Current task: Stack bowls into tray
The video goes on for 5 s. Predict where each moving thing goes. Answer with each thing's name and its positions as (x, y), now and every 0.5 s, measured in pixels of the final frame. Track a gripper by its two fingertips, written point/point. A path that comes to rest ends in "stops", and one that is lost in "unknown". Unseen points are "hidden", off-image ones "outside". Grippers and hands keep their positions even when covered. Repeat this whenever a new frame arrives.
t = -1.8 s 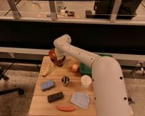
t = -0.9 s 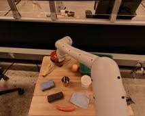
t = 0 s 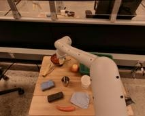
robot's right gripper: (62, 65)/(56, 54) (62, 65)/(56, 54) (64, 66)/(58, 54) (65, 68)/(59, 57) (64, 70)/(58, 58) (66, 71)/(60, 59) (66, 71)/(60, 60) (64, 71)/(58, 60) (63, 70)/(57, 59) (62, 69)/(57, 58) (62, 69)/(57, 58)

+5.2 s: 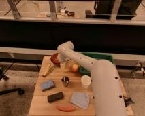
red bowl: (58, 59) (57, 59) (57, 60) (58, 60) (58, 59) (58, 57) (59, 54) (62, 52) (68, 51) (74, 50) (80, 50)
dark red bowl: (58, 60) (57, 60) (57, 61) (58, 61) (58, 61) (58, 59) (59, 56) (62, 54) (68, 52) (74, 51) (80, 51)
robot's right gripper: (61, 68)/(57, 59) (60, 65)/(59, 63) (60, 64)/(60, 64) (60, 64)/(60, 63) (60, 63)/(60, 63) (60, 62)/(60, 61) (62, 59)/(62, 59) (66, 58)/(65, 57) (72, 56)/(71, 55) (77, 55)/(77, 54) (82, 55)/(82, 54)

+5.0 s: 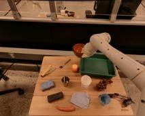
red bowl: (80, 50) (83, 51) (86, 53) (89, 54) (91, 55) (91, 57) (92, 58) (92, 60) (91, 62) stops
dark red bowl: (80, 51) (83, 53) (86, 54) (89, 55) (91, 57) (91, 58) (92, 60) (92, 61) (91, 63) stops
robot's right gripper: (82, 55)/(82, 54) (86, 56)/(86, 56) (88, 58)/(88, 57) (91, 59)/(91, 58) (92, 61)/(92, 60) (92, 62)/(92, 62) (94, 64)/(94, 62) (95, 69)/(93, 60) (96, 71)/(92, 58) (96, 71)/(91, 58) (95, 70)/(91, 57)

